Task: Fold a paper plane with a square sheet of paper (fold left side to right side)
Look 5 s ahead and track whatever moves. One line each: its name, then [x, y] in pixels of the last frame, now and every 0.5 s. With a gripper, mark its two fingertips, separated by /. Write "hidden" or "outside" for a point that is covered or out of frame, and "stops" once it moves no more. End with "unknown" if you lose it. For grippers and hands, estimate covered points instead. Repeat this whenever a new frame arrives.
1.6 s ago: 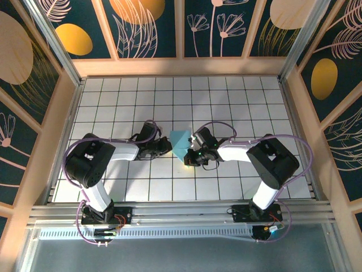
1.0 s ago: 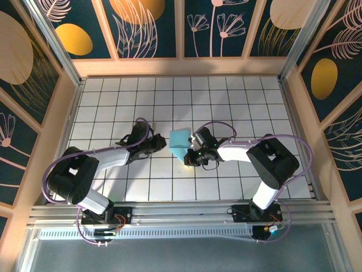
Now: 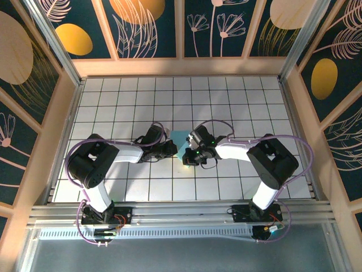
robot's left gripper: [176, 151]/[176, 151] [176, 151]/[176, 151] [176, 151]/[176, 151] [176, 151]/[176, 151] [179, 151]/[179, 151] [172, 138]/[176, 135] [162, 142]/[168, 139] [167, 144]/[171, 141] [173, 141]/[177, 137] [177, 138]/[177, 138] [179, 138]/[179, 138]
robot's right gripper: [184, 164]/[184, 164] [178, 158]/[178, 158] [180, 161]/[180, 161] [187, 169]/[187, 169] [196, 153]/[200, 154] [191, 149]/[197, 149] [189, 150]/[191, 149] [191, 145]/[191, 144] [192, 144]/[192, 144] [193, 144]/[195, 144] [196, 140]/[202, 139]

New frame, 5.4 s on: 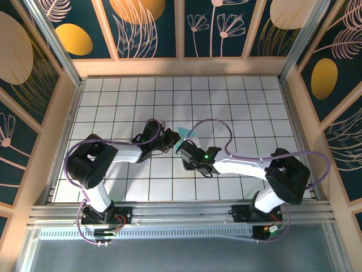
light blue folded paper: [188, 144] [187, 144] [187, 144] [186, 146] [185, 148] [182, 150] stops
robot's left gripper: [180, 138]/[180, 138] [180, 138]/[180, 138] [180, 138]/[180, 138] [173, 136]/[176, 132] [157, 136]/[161, 133] [167, 147]/[171, 144] [174, 151]/[179, 148] [177, 150]/[182, 147] stops
robot's right gripper: [188, 160]/[196, 158] [189, 160]/[197, 158] [190, 159]/[194, 158] [193, 158]/[193, 158] [192, 158]/[192, 158] [189, 162]/[189, 162] [188, 162]/[188, 162] [188, 163]/[188, 163] [188, 163]/[188, 163] [189, 155]/[193, 155] [187, 155]/[191, 155]

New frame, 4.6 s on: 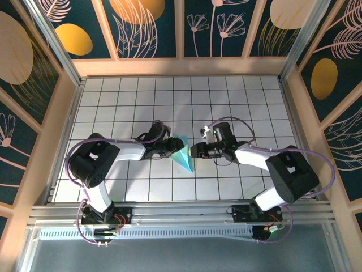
robot's left gripper: [177, 150]/[183, 147] [177, 150]/[183, 147] [177, 150]/[183, 147] [177, 150]/[183, 147] [177, 150]/[183, 147] [177, 150]/[183, 147] [177, 150]/[183, 146] [175, 141]/[182, 138] [173, 149]/[180, 146] stops

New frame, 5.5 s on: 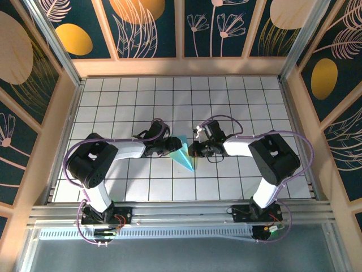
robot's left gripper: [174, 149]/[180, 146] [174, 149]/[180, 146] [174, 149]/[180, 146] [174, 149]/[180, 146] [174, 149]/[180, 146] [174, 149]/[181, 146] [179, 139]/[181, 138] [182, 148]/[182, 148] stops
robot's right gripper: [188, 153]/[188, 153] [188, 155]/[188, 155] [189, 154]/[189, 155] [189, 155]/[189, 155] [189, 154]/[189, 154] [189, 154]/[189, 154] [188, 154]/[189, 154] [188, 154]/[188, 154] [188, 154]/[188, 154] [189, 147]/[191, 147] [187, 161]/[187, 161]

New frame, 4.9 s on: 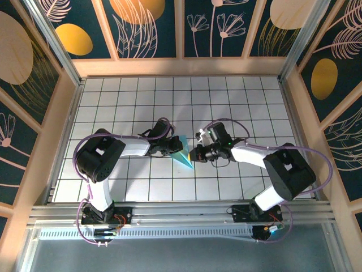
robot's right gripper: [189, 159]/[189, 159] [186, 164]/[186, 164] [187, 169]/[187, 169] [188, 169]/[188, 169] [188, 170]/[188, 170] [191, 175]/[191, 175] [186, 161]/[186, 161] [187, 163]/[187, 163] [187, 166]/[187, 166] [189, 168]/[189, 168] [192, 173]/[192, 173]

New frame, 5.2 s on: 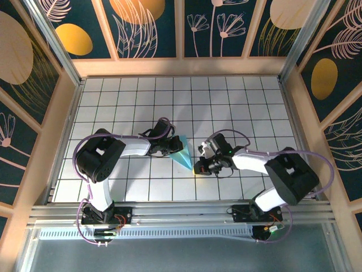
robot's left gripper: [181, 148]/[181, 148] [181, 148]/[181, 148] [181, 148]/[181, 148] [181, 148]/[181, 148] [180, 144]/[180, 144] [186, 151]/[186, 151] [185, 151]/[185, 151] [182, 147]/[182, 147] [174, 138]/[174, 138] [164, 132]/[164, 132] [180, 147]/[180, 147]
robot's right gripper: [194, 173]/[194, 173] [186, 162]/[186, 162] stops

